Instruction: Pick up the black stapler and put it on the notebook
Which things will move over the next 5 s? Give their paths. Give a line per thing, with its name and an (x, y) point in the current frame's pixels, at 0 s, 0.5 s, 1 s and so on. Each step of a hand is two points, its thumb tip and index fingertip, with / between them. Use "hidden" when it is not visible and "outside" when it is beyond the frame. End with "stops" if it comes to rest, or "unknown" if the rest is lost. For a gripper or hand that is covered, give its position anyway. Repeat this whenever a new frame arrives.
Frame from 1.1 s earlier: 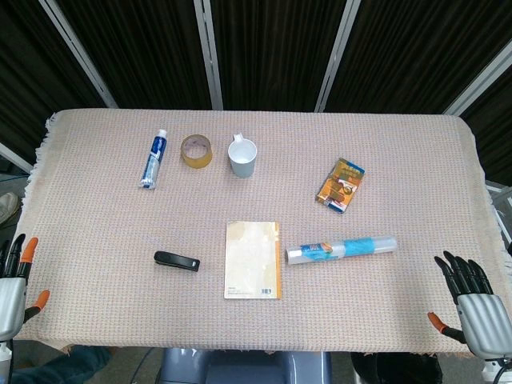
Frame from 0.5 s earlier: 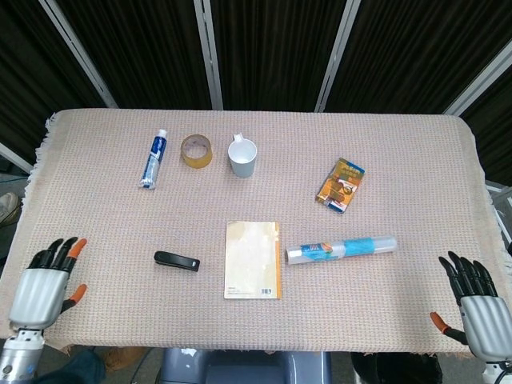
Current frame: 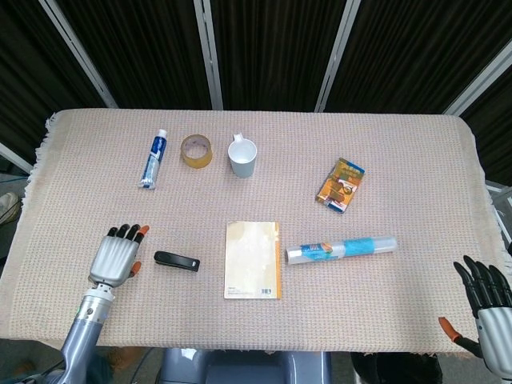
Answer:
black stapler: (177, 261) (177, 261) (177, 261) (175, 259) (183, 252) (214, 249) (254, 254) (254, 257) stops
left robot hand: (139, 262)/(148, 226) (159, 268)/(170, 234) (173, 268)/(183, 242) (181, 266)/(190, 244) (191, 258)/(197, 239) (222, 255)/(230, 236) (260, 261)/(273, 242) (262, 265)/(278, 241) (255, 267)/(273, 233) (192, 271)/(207, 220) (102, 288)/(97, 234)
right robot hand: (440, 318)/(454, 262) (441, 321)/(455, 265) (440, 322)/(453, 266) (438, 323)/(451, 267) (434, 324)/(444, 268) (431, 325)/(440, 269) (435, 324)/(447, 268) (440, 324)/(455, 267) (442, 324)/(457, 268) (440, 321)/(454, 266) (434, 319)/(445, 264)

